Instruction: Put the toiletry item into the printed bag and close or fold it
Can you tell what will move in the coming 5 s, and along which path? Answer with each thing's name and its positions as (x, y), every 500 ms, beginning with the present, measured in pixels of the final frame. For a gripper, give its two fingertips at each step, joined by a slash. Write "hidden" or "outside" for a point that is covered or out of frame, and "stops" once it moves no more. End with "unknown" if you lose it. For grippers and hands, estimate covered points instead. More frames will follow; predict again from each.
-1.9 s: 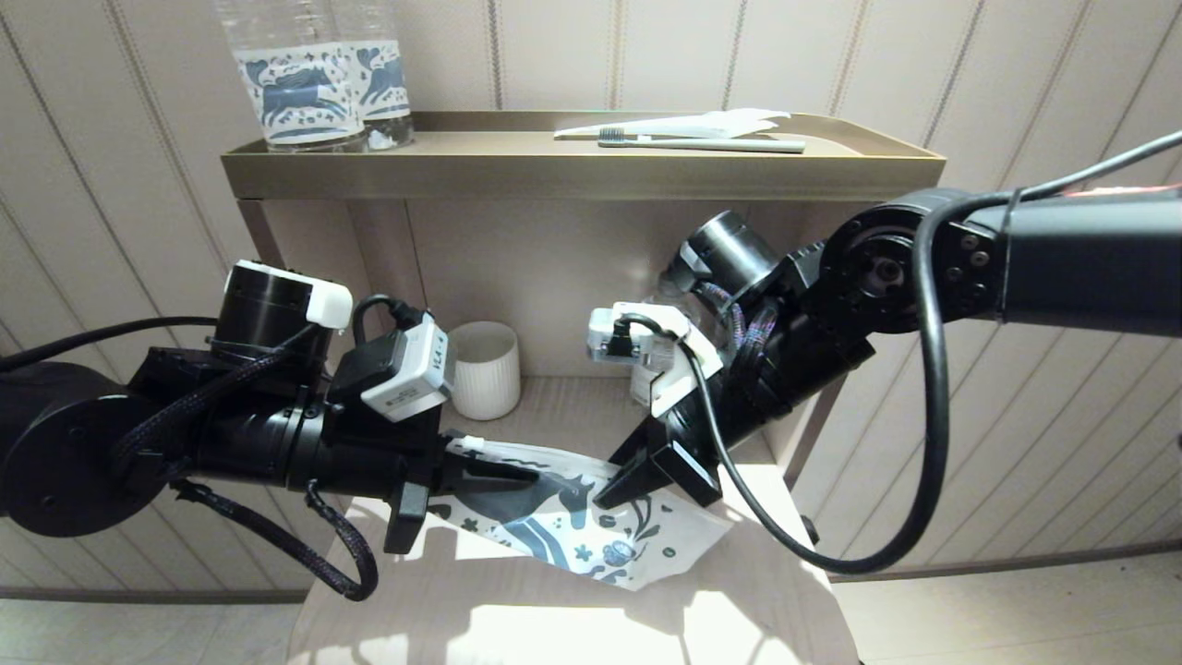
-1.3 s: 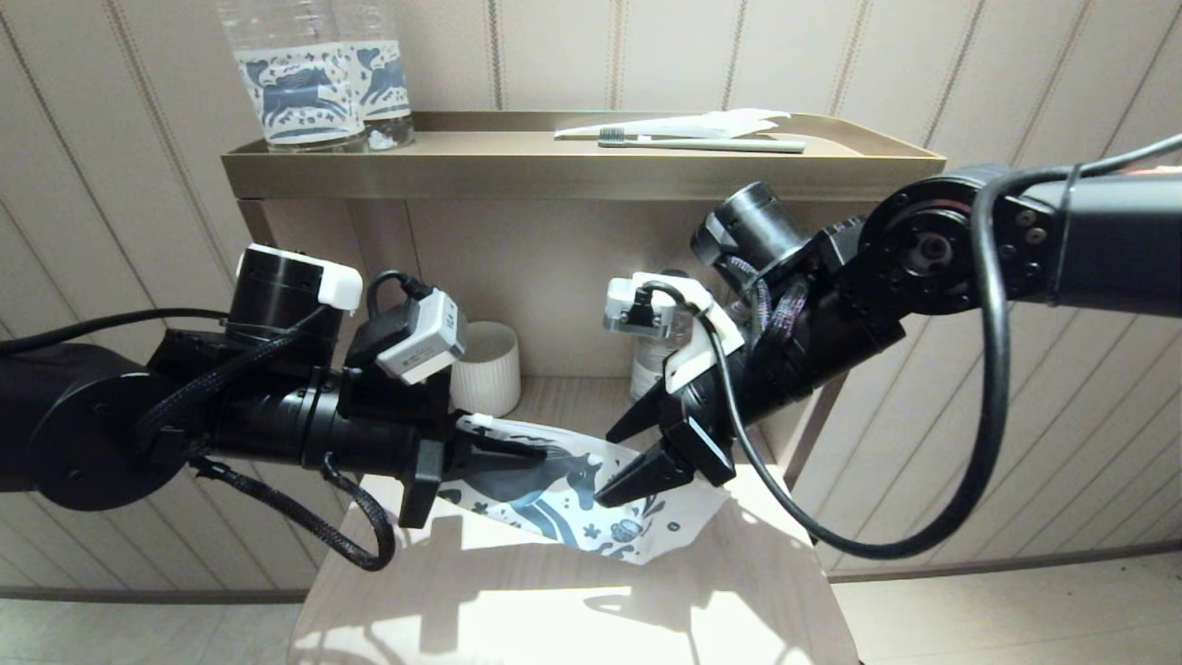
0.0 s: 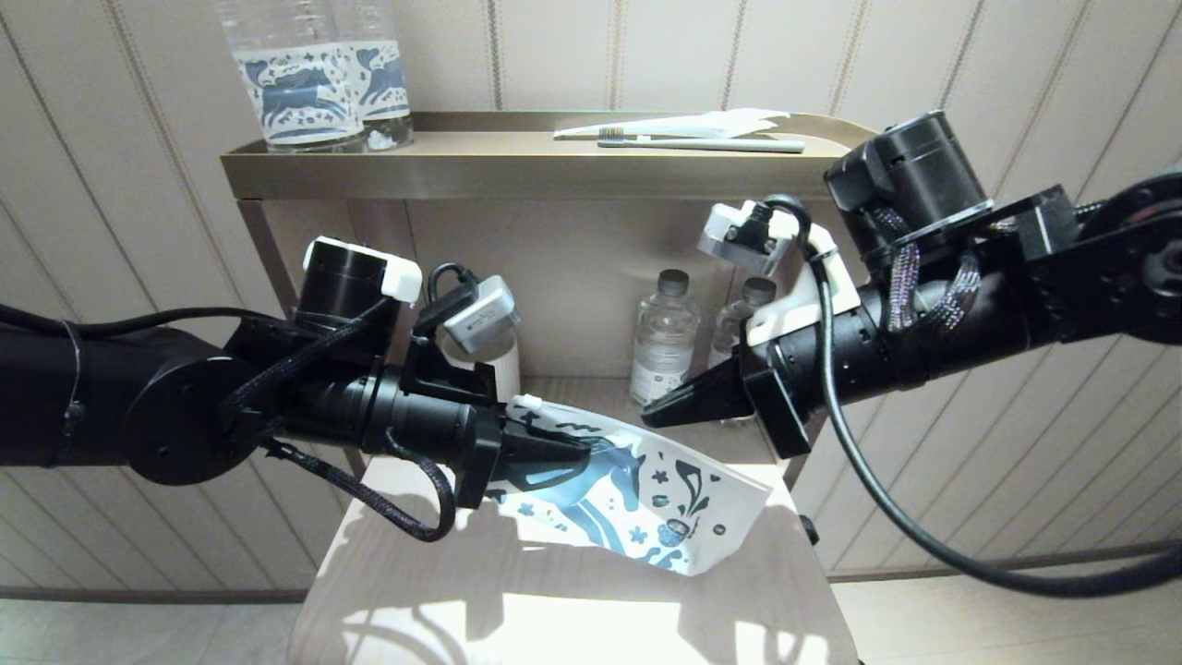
white bag with blue print: (628, 488) (634, 497) (653, 509) (662, 526) (666, 539) (669, 552) (669, 558) (669, 558) (671, 563) stops
robot's left gripper: (593, 458)/(594, 461) (608, 475)/(609, 477) (622, 484)/(623, 486) (629, 497)/(630, 499) (633, 505)/(634, 507) (633, 513)/(634, 515) (631, 518)/(632, 520) stops
robot's right gripper: (645, 421)/(646, 419) (614, 452)/(627, 411) (607, 485)/(629, 402) (585, 509)/(612, 402) (567, 511)/(598, 404) (561, 534)/(580, 420) (564, 540)/(581, 426) (562, 536)/(579, 428) (566, 481)/(570, 462) (569, 480)/(570, 473) (606, 478)/(607, 471)

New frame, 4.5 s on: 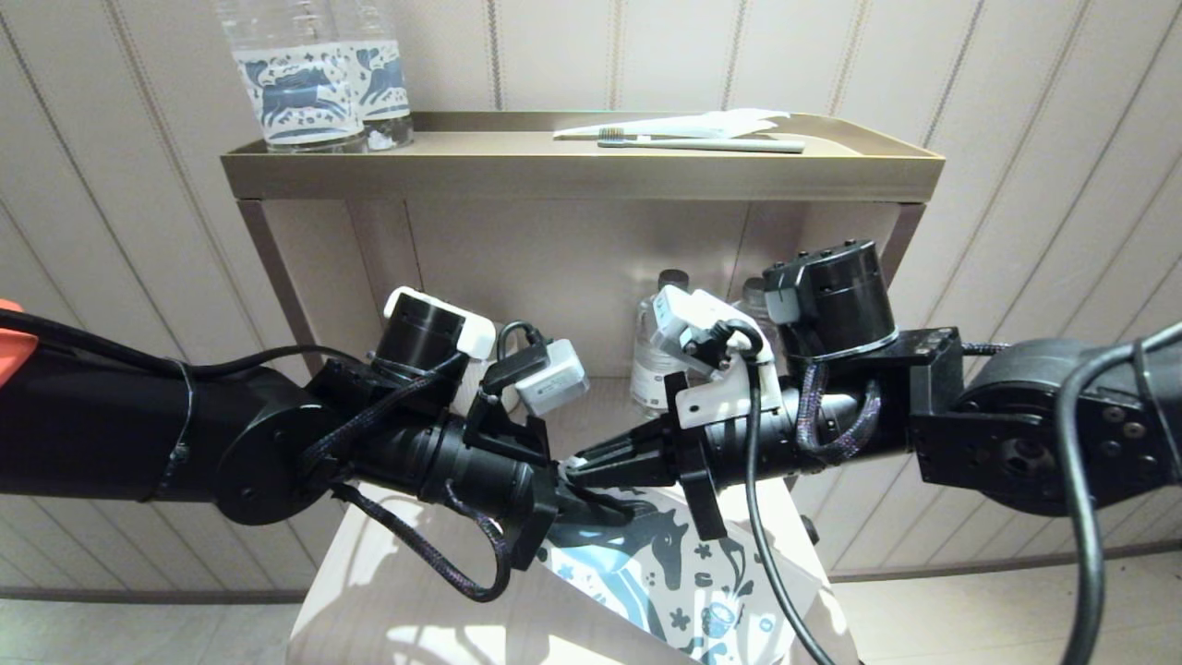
white bag with blue print: (674, 569) (679, 560) (682, 560) (682, 559) (681, 558) (671, 544) (645, 501) (620, 467) (595, 449) (550, 453) (550, 484)
robot's left gripper: (637, 525)/(638, 527) (637, 522)/(638, 525) (637, 519)/(638, 521) (637, 516)/(638, 518) (637, 516)/(638, 518) (637, 515)/(638, 518) (618, 473)/(619, 475) (589, 436)/(590, 438) (565, 428)/(567, 429) (520, 441)/(522, 442) (507, 435)/(529, 454)
robot's right gripper: (570, 480)/(571, 473) (609, 478)/(610, 472) (665, 504)/(665, 498) (770, 571)/(771, 564) (824, 601)/(824, 594) (822, 617)/(824, 571) (847, 601)/(852, 516) (859, 644)/(864, 538) outside/(865, 571) outside/(855, 618) (853, 650)/(853, 647)

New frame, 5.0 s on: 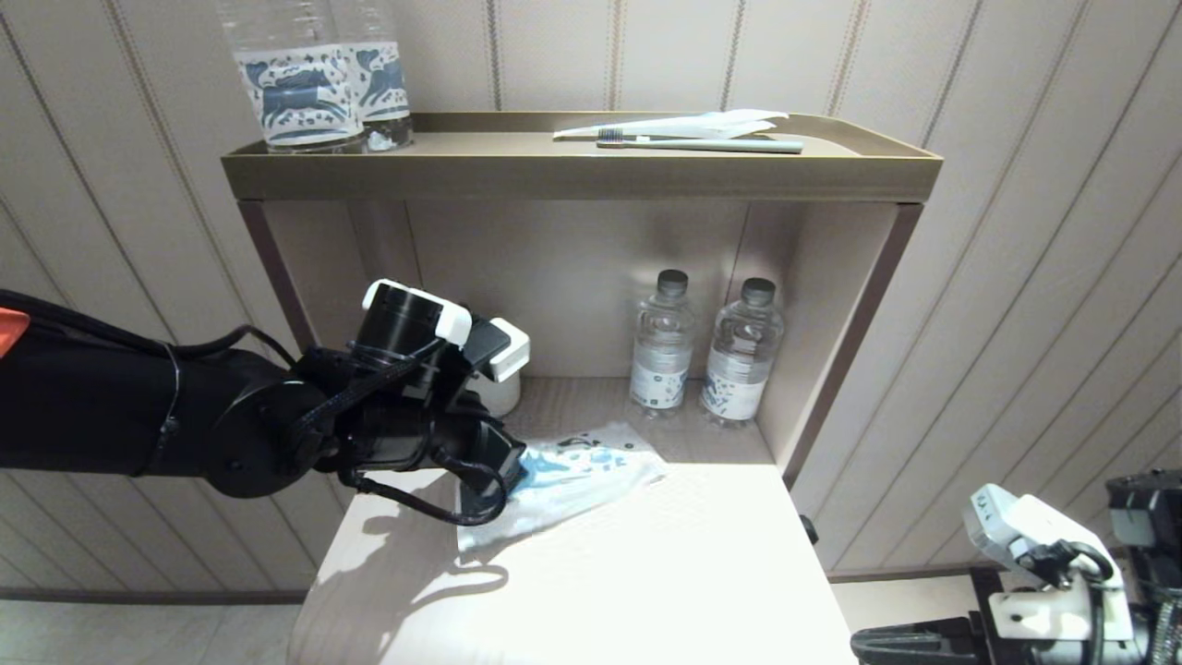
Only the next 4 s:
robot's left gripper: (507, 435)/(529, 454) (468, 423)/(520, 469) (345, 476)/(357, 487) outside outside outside outside stops
robot's right gripper: (853, 650)/(853, 647) (852, 649)/(853, 646) (850, 647)/(850, 644) (883, 601)/(883, 598) (1070, 655)/(1073, 653) outside outside outside outside

